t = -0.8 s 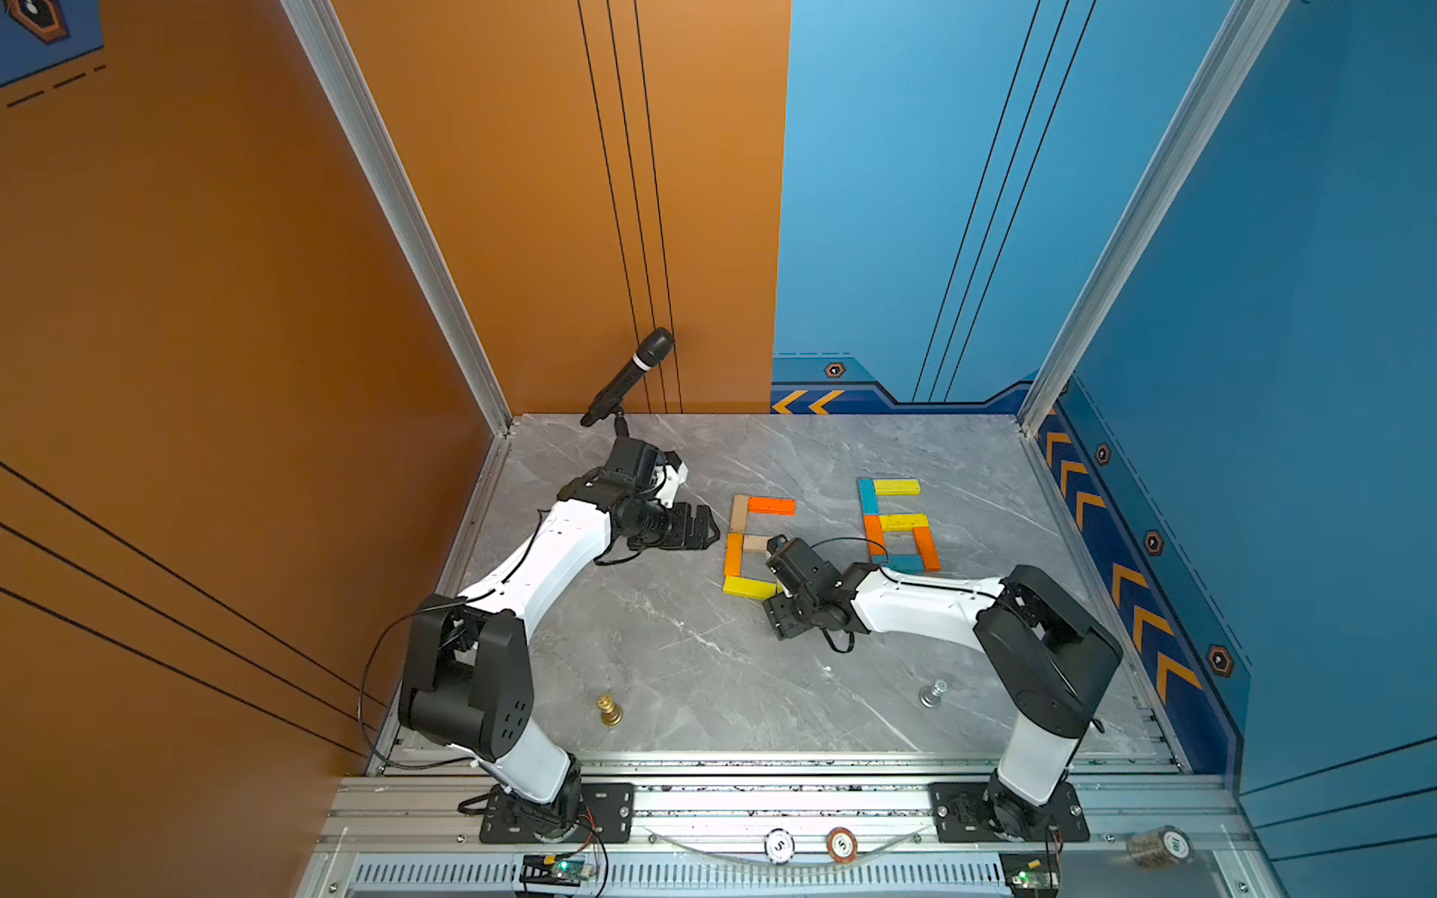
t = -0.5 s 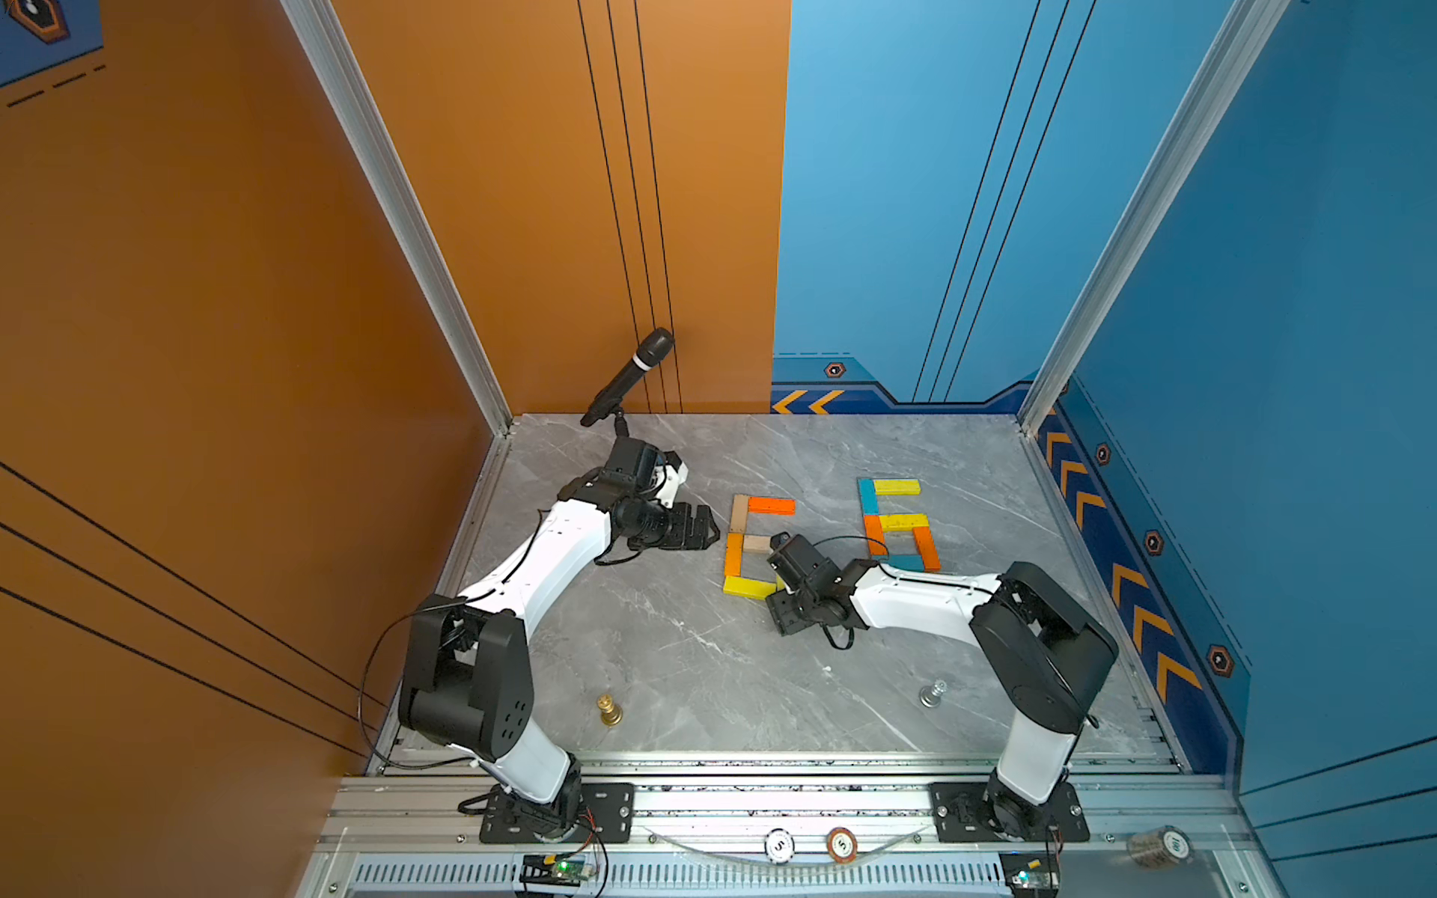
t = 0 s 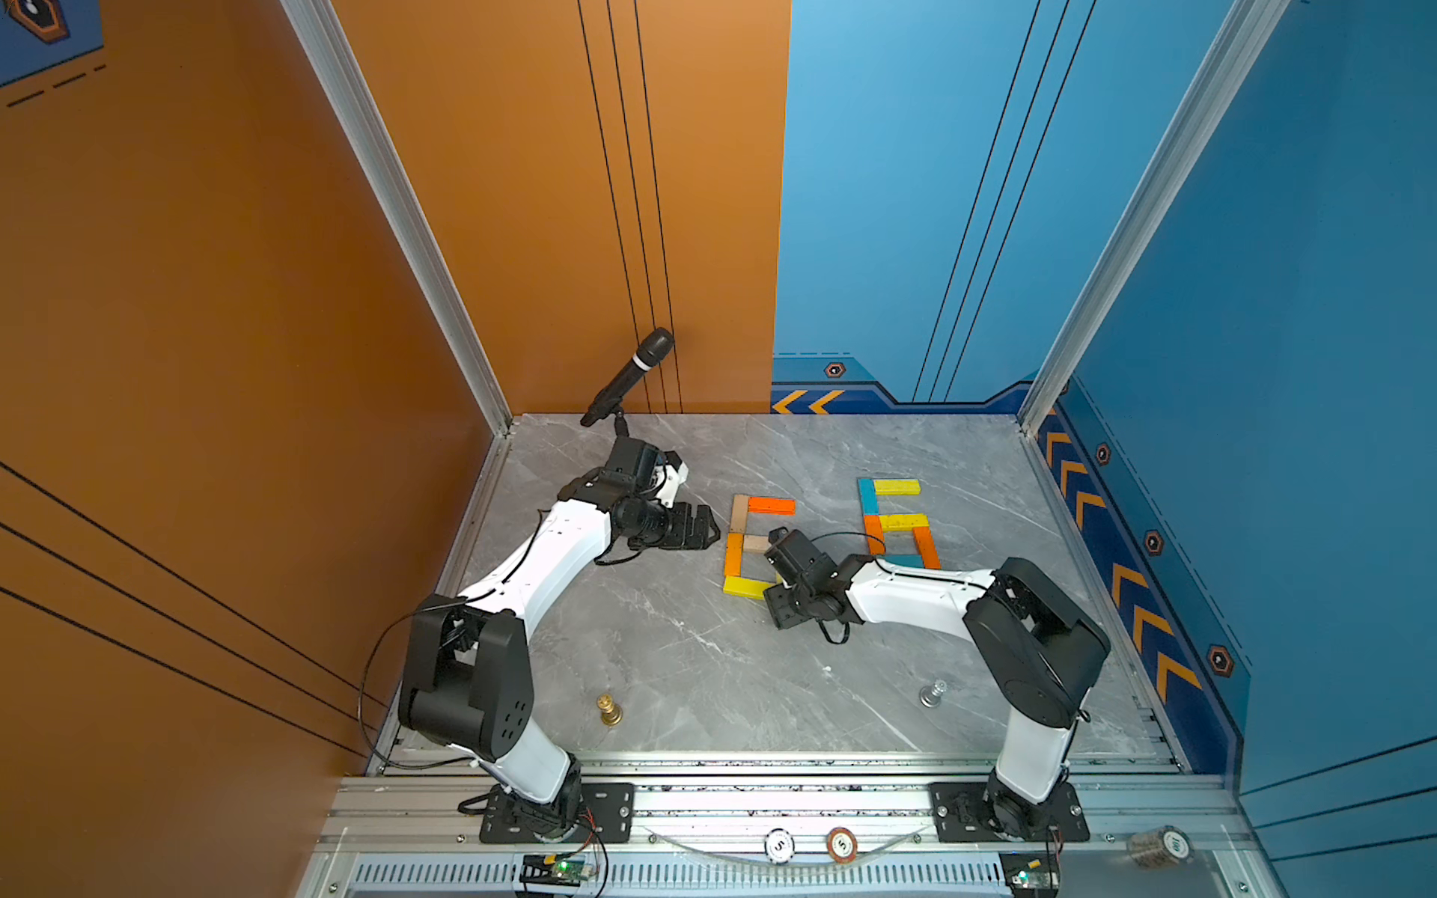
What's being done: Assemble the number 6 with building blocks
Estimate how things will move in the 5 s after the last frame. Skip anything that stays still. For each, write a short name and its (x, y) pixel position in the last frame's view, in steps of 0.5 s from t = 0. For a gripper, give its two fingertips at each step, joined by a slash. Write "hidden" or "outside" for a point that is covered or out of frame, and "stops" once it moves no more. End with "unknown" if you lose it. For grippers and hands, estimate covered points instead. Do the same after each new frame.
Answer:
robot's left gripper: (671, 537)/(718, 536) (673, 537)/(720, 535) (674, 539)/(720, 537) (674, 539)/(720, 537) (674, 539)/(720, 537) (674, 539)/(720, 537) (674, 539)/(720, 537) (674, 539)/(720, 537) (672, 538)/(718, 537) (654, 537)/(703, 541) (563, 530)/(618, 526)
robot's right gripper: (773, 607)/(804, 595) (775, 604)/(804, 593) (774, 603)/(804, 592) (773, 602)/(805, 590) (794, 581)/(827, 574) (804, 603)/(836, 597) (798, 599)/(831, 593) (794, 598)/(827, 592) (807, 546)/(846, 538) (874, 490)/(932, 484) (948, 528)/(1008, 535)

